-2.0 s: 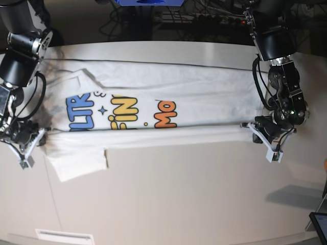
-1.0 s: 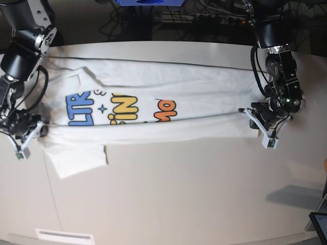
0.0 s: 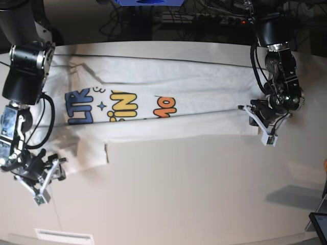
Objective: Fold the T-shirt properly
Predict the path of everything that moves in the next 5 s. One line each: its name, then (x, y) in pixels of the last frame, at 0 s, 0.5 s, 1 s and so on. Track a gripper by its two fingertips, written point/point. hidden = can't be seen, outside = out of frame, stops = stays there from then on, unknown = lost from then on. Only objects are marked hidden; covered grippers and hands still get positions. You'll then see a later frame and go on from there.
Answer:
robot's right gripper: (60, 176)/(47, 179) (68, 180)/(53, 181) (70, 175)/(56, 174) (67, 175)/(53, 173) (68, 177)/(53, 176) (70, 175)/(56, 174) (62, 173)/(62, 173) (56, 175)/(55, 175) (46, 165)/(46, 165) (37, 152)/(37, 152) (43, 132)/(43, 132)

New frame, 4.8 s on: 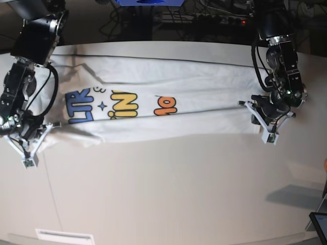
robot's left gripper: (252, 118)/(251, 118) (251, 112)/(250, 112) (253, 111)/(252, 110) (245, 107)/(244, 107) (250, 107)/(249, 107) (244, 106)/(243, 106) (247, 102)/(246, 102) (253, 101)/(246, 95) (263, 111)/(252, 102) (236, 115)/(236, 115) (231, 111)/(231, 111)
robot's right gripper: (41, 137)/(41, 138) (44, 123)/(43, 123) (43, 108)/(43, 108) (47, 103)/(47, 103) (46, 98)/(46, 99) (37, 93)/(36, 93) (37, 91)/(37, 91) (36, 85)/(25, 84) (26, 84)/(16, 83) (32, 102)/(25, 103) (38, 106)/(38, 106)

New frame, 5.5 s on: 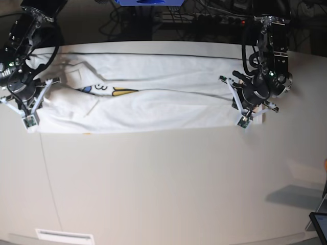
robot's left gripper: (233, 101)/(233, 101) (273, 96)/(273, 96) (278, 96)/(263, 90) (274, 106)/(259, 101) (263, 101)/(249, 96) (253, 96)/(252, 96) (253, 90)/(253, 89) (257, 80)/(256, 80) (259, 76)/(258, 76) (260, 79)/(259, 77) (261, 76)/(258, 70)
robot's right gripper: (39, 106)/(38, 106) (72, 99)/(72, 99) (83, 94)/(75, 98) (83, 94)/(75, 99) (82, 94)/(75, 98) (82, 94)/(75, 98) (82, 94)/(75, 98) (82, 93)/(75, 97) (82, 92)/(75, 97) (81, 95)/(73, 99) (78, 103)/(70, 107)

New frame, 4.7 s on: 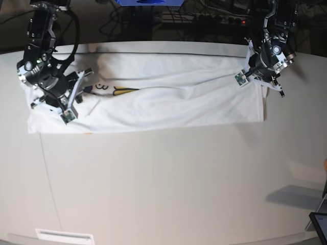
white printed T-shirt: (144, 91) (144, 91) (143, 90) (143, 90) (143, 90) (144, 91) (150, 91) (153, 91) (155, 90) (153, 91) (144, 93)
robot's left gripper: (258, 74)/(256, 71) (252, 75)/(248, 67) (206, 80)/(203, 75) (221, 94)/(218, 90) (220, 102)/(220, 102) (235, 79)/(235, 79) (243, 74)/(243, 74) (262, 85)/(262, 85) (267, 87)/(267, 87) (264, 78)/(264, 78) (264, 88)/(263, 88)
robot's right gripper: (78, 100)/(70, 104) (78, 104)/(70, 108) (79, 102)/(71, 106) (76, 102)/(68, 106) (77, 97)/(69, 101) (77, 99)/(69, 103) (77, 98)/(70, 102) (81, 95)/(73, 99) (92, 96)/(92, 97) (79, 96)/(78, 96) (58, 98)/(57, 98)

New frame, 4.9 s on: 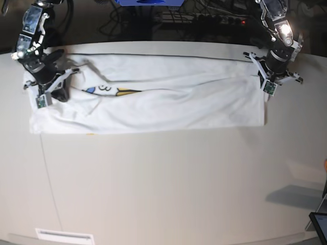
white printed T-shirt: (145, 93) (140, 94) (140, 95) (139, 95) (139, 95) (139, 95) (139, 95) (138, 95) (138, 95) (137, 96) (123, 96)
robot's left gripper: (264, 85)/(263, 85) (254, 92)/(254, 92) (255, 94)/(255, 94) (263, 100)/(263, 100) (302, 97)/(285, 97) (288, 93)/(271, 96) (270, 98)/(252, 100) (255, 105)/(238, 106) (244, 102)/(240, 102) (244, 104)/(243, 103) (209, 115)/(207, 114)
robot's right gripper: (66, 99)/(65, 99) (57, 98)/(57, 98) stops

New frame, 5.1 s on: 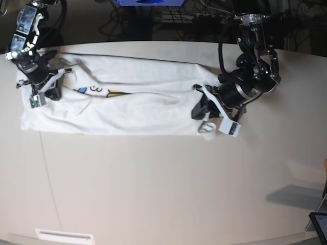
white printed T-shirt: (120, 95) (111, 95) (105, 95) (103, 95) (102, 95) (102, 95) (102, 95) (103, 95) (124, 96) (152, 97) (157, 97)
robot's left gripper: (197, 113)/(196, 113) (160, 112)/(159, 112) (148, 109)/(146, 108) (132, 105)/(130, 104) (123, 105)/(115, 100) (114, 126)/(103, 115) (154, 114)/(154, 114) (155, 100)/(155, 100) (179, 100)/(179, 100) (206, 91)/(206, 91) (217, 102)/(217, 102)
robot's right gripper: (56, 97)/(56, 97) (56, 97)/(56, 97) (56, 97)/(55, 97) (55, 97)/(55, 97) (56, 97)/(55, 97) (55, 97)/(55, 97) (55, 97)/(55, 97) (59, 97)/(57, 97) (58, 102)/(49, 105) (32, 99)/(23, 101) (57, 96)/(38, 96)

